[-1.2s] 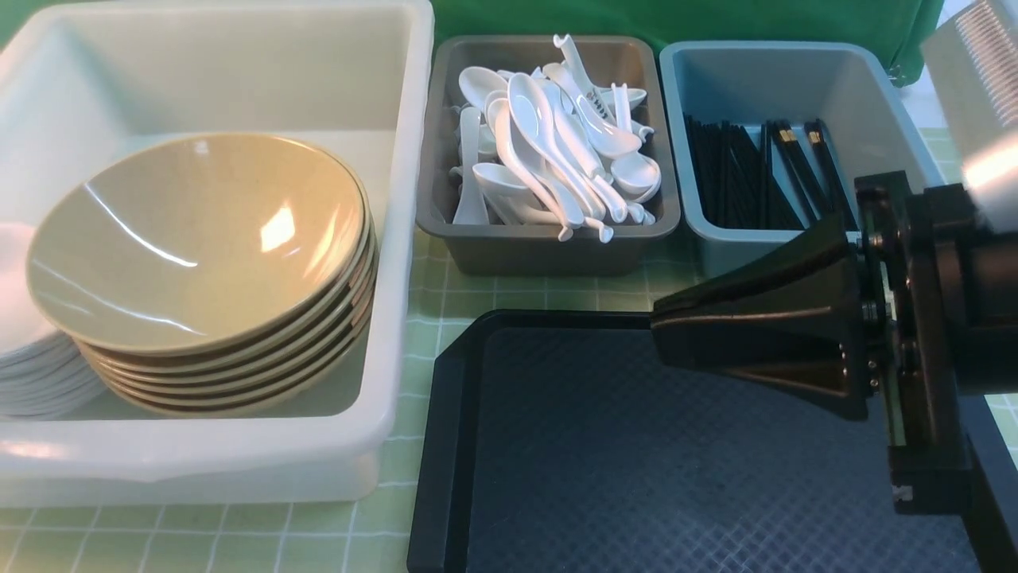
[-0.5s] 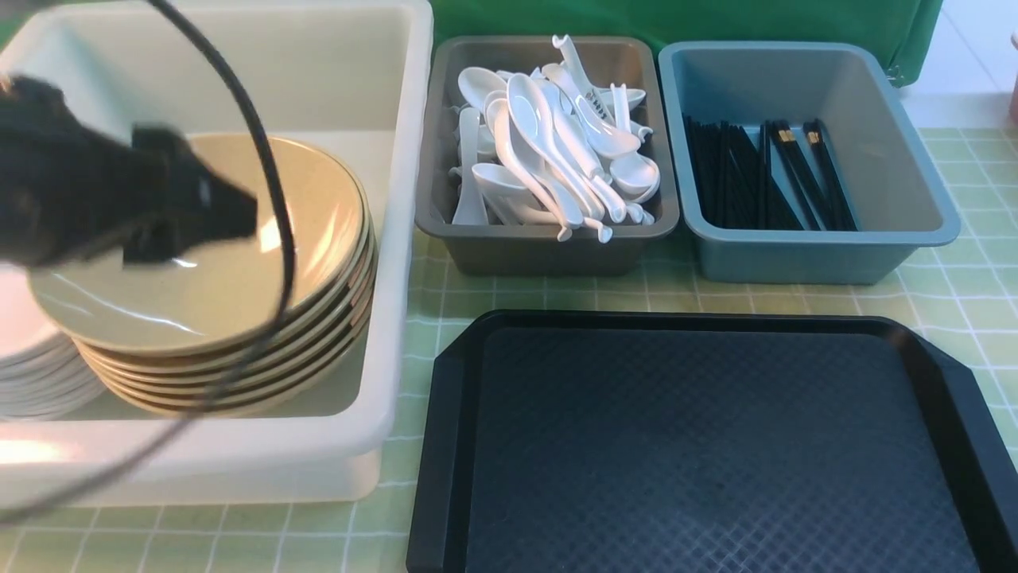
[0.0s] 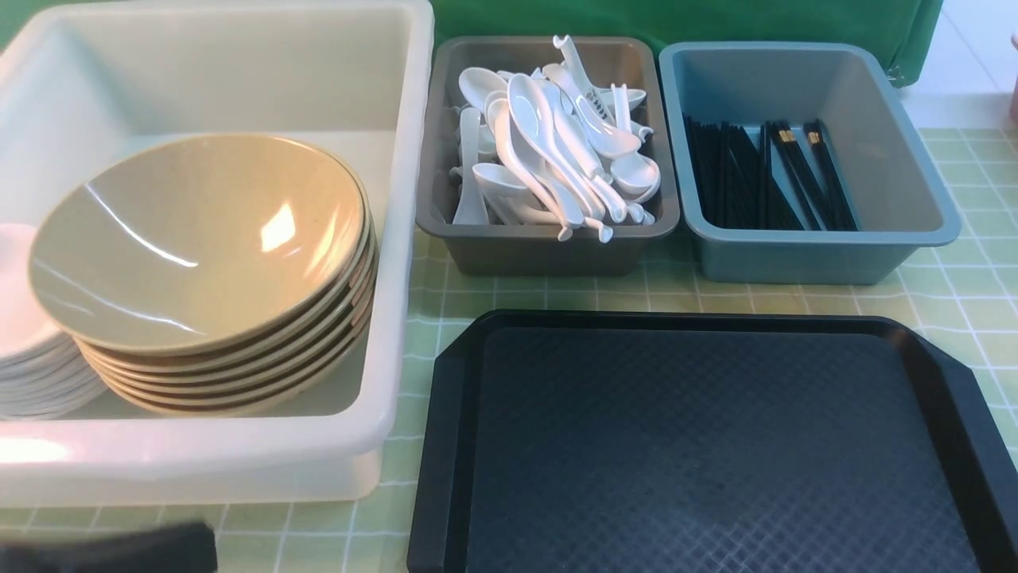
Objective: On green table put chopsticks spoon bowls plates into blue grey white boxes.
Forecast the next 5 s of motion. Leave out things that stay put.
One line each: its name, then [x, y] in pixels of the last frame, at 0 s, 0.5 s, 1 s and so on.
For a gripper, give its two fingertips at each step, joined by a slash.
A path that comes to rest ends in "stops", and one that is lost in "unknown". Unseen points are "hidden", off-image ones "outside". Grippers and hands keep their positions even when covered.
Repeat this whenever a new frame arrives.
robot's left gripper: [203, 540]/[203, 540] outside [106, 477]/[106, 477] [89, 516]/[89, 516] [75, 513]/[75, 513] stops

